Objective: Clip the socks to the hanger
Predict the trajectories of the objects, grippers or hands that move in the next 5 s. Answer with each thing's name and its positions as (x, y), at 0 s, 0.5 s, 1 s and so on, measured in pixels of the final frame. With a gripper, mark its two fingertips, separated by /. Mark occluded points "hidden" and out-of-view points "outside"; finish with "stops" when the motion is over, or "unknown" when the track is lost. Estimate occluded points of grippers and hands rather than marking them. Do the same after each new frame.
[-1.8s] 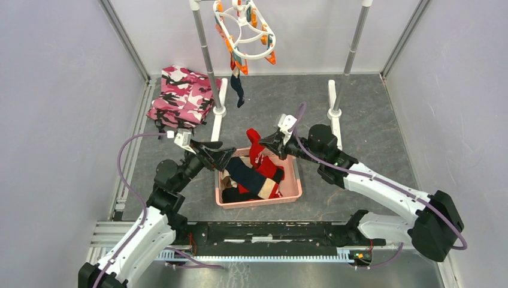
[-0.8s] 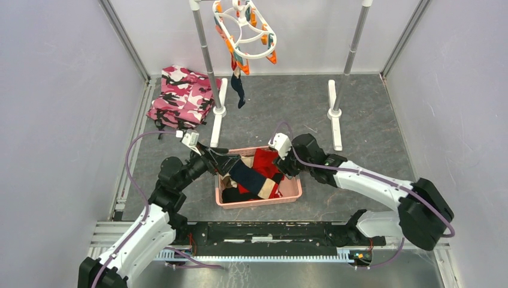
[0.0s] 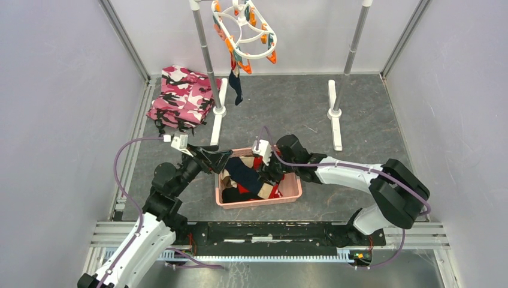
navy sock with red and beige cuff: (252, 178) (251, 178) (251, 177) (251, 178) (254, 179) (257, 176) (260, 173) (262, 171) (261, 171) (261, 174) (246, 163)
robot's left gripper: (218, 146)/(231, 149) (217, 146)/(229, 149) (217, 147)/(229, 150) (212, 147)/(225, 149) (193, 146)/(208, 144) (201, 146)/(215, 146) (224, 159)/(232, 154) (233, 171)/(237, 161) (239, 169)/(243, 158) (245, 160)/(245, 160) (241, 149)/(241, 149)
robot's right gripper: (258, 180)/(262, 168) (255, 174)/(255, 174) (259, 168)/(259, 168) (244, 182)/(245, 172) (246, 176)/(246, 173) (249, 163)/(249, 162) (256, 163)/(256, 163) (254, 162)/(254, 161) (253, 163)/(253, 163) (253, 165)/(253, 164) (258, 166)/(262, 153)

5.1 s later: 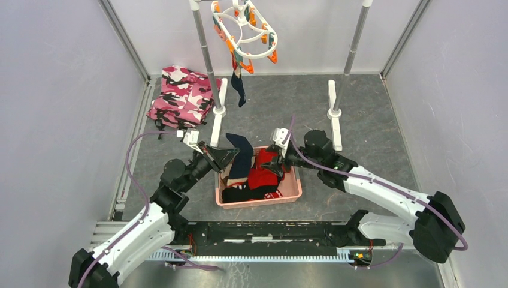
navy sock with red and beige cuff: (240, 158) (245, 148) (244, 143) (243, 139) (242, 144) (252, 150) (266, 156) (269, 159) (268, 157) (263, 152) (266, 153)
robot's left gripper: (239, 148)/(239, 148) (237, 133)/(237, 133) (238, 118)/(238, 118) (234, 117)/(237, 117) (218, 132)/(231, 138) (212, 140)/(229, 143) (228, 142)/(240, 158) (238, 130)/(251, 150) (254, 135)/(254, 136) (252, 131)/(252, 131) (258, 139)/(258, 139)
robot's right gripper: (260, 165)/(264, 151) (257, 170)/(260, 154) (244, 165)/(244, 164) (250, 162)/(250, 162) (259, 151)/(259, 151) (267, 142)/(267, 142) (270, 138)/(270, 138) (267, 141)/(267, 141) (266, 141)/(266, 141) (267, 147)/(275, 132) (262, 144)/(268, 130)

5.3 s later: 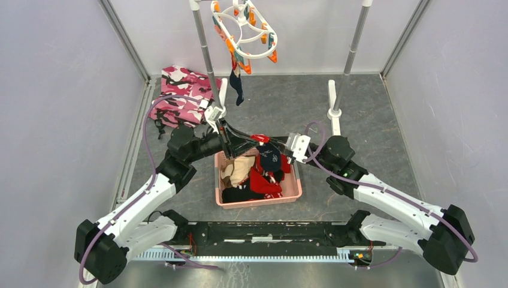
navy sock with red and beige cuff: (268, 155) (262, 150) (260, 153) (261, 136) (262, 118) (261, 112) stops
robot's left gripper: (257, 139)/(259, 141) (240, 139)/(249, 160) (245, 133)/(249, 142) (216, 86)/(234, 97) (217, 64)/(227, 69) (220, 57)/(231, 60) (228, 59)/(238, 62) (233, 59)/(244, 63) (236, 57)/(246, 60) (236, 57)/(246, 60) (245, 60)/(256, 62)
robot's right gripper: (263, 137)/(263, 137) (261, 131)/(261, 131) (258, 133)/(258, 133) (268, 113)/(268, 113) (265, 100)/(265, 100) (263, 96)/(263, 96) stops

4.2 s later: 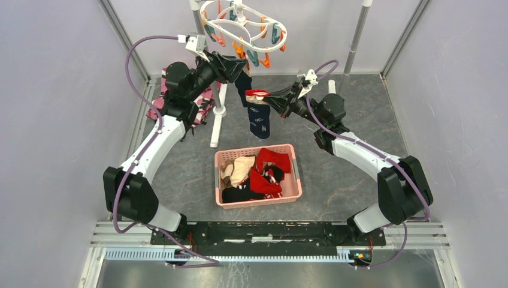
navy sock with red and beige cuff: (258, 114) (259, 114) (261, 114) (262, 114) (262, 113) (262, 112) (263, 111) (264, 111) (264, 109) (265, 106) (264, 99)
robot's left gripper: (236, 57)/(246, 60) (242, 58)/(252, 61) (244, 59)/(256, 59) (243, 55)/(255, 54) (244, 54)/(257, 54) (244, 54)/(258, 53) (246, 51)/(259, 50) (248, 49)/(256, 48) (249, 49)/(255, 48) (248, 46)/(252, 45) (250, 46)/(251, 46)
robot's right gripper: (262, 96)/(262, 96) (263, 95)/(263, 95) (265, 94)/(265, 94) (265, 94)/(265, 94) (265, 94)/(265, 94) (265, 93)/(265, 93) (266, 93)/(266, 93) (267, 92)/(267, 92) (268, 90)/(268, 90) (268, 88)/(268, 88) (268, 81)/(268, 81)

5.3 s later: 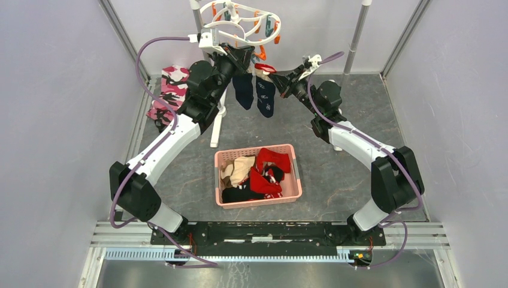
navy sock with red and beige cuff: (265, 91) (265, 90) (263, 89) (262, 89) (262, 89) (262, 87) (261, 87) (260, 88) (258, 89) (250, 90) (243, 91)
robot's left gripper: (250, 46)/(251, 46) (250, 46)/(251, 46) (250, 46)/(251, 46) (250, 47)/(251, 46) (250, 47)/(251, 47) (250, 47)/(251, 47) (250, 47)/(251, 47) (246, 49)/(255, 48) (236, 52)/(255, 49) (219, 72)/(239, 73) (217, 120)/(236, 124)
robot's right gripper: (269, 72)/(269, 72) (271, 70)/(271, 70) (268, 71)/(268, 71) (269, 71)/(269, 71) (267, 71)/(267, 71) (265, 70)/(265, 70) (265, 69)/(265, 69) (265, 69)/(265, 69) (262, 72)/(267, 69) (262, 100)/(272, 91) (271, 126)/(281, 113)

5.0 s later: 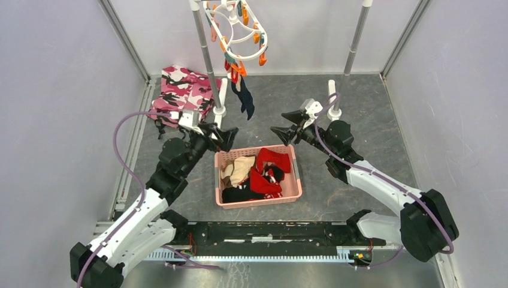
navy sock with red and beige cuff: (242, 91) (225, 80) (230, 90) (231, 82) (231, 90) (233, 84) (234, 85) (235, 86) stops
navy sock with red and beige cuff: (239, 87) (222, 76) (227, 84) (227, 78) (228, 84) stops
robot's left gripper: (218, 123)/(236, 127) (231, 145)/(246, 149) (243, 155)/(254, 161) (257, 161)/(268, 166) (262, 155)/(262, 155) (259, 148)/(259, 148) (264, 145)/(264, 145) (269, 155)/(269, 155) (267, 154)/(268, 155) (244, 153)/(260, 165) (246, 157)/(258, 175)
robot's right gripper: (271, 127)/(282, 114) (276, 156)/(284, 143) (274, 164)/(282, 151) (283, 160)/(293, 150) (282, 159)/(292, 149) (280, 162)/(289, 150) (272, 170)/(279, 156) (268, 164)/(275, 153) (271, 159)/(271, 159) stops

